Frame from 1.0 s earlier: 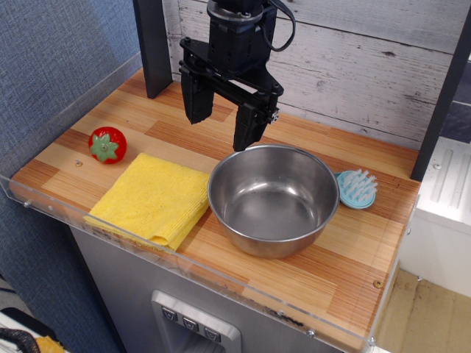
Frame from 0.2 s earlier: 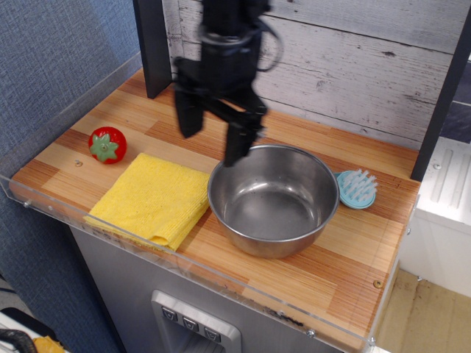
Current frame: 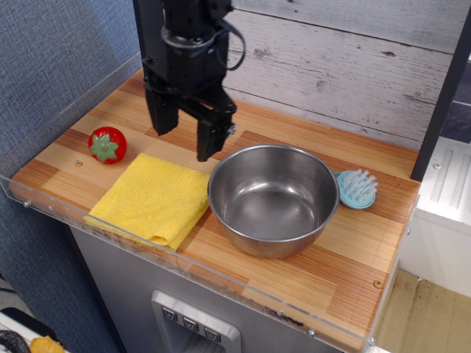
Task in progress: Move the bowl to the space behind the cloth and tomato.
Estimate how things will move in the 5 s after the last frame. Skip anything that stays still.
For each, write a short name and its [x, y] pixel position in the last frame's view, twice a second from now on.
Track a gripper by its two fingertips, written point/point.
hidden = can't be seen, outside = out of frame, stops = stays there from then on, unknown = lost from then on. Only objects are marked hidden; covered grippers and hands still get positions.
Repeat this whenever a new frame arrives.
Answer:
steel bowl: [274, 200] [278, 202] [280, 203] [281, 203] [281, 204] [277, 200] [288, 204] [290, 179] [231, 118] [195, 118] [185, 102]
folded yellow cloth: [152, 200] [152, 200] [152, 200] [152, 200] [152, 200] [153, 200] [160, 201] stops
black robot gripper: [163, 133]/[204, 160] [152, 115]/[194, 140] [136, 47]/[186, 71] [226, 124]/[272, 148] [224, 161]/[265, 187] [207, 181]/[233, 202] [228, 184]/[238, 193] [227, 159]/[236, 167] [173, 107]/[181, 114] [144, 112]/[152, 118] [136, 97]/[144, 103]

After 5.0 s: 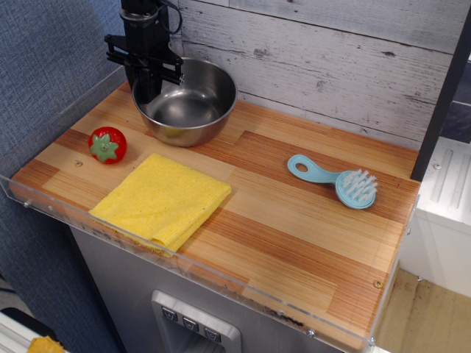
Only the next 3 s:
steel bowl: [185, 102] [180, 111] stops
black robot gripper: [136, 97]/[144, 103] [134, 113]/[142, 118] [118, 95]/[151, 104] [132, 46]/[178, 59] [222, 48]/[274, 65] [241, 35]/[296, 56] [235, 30]/[290, 49]

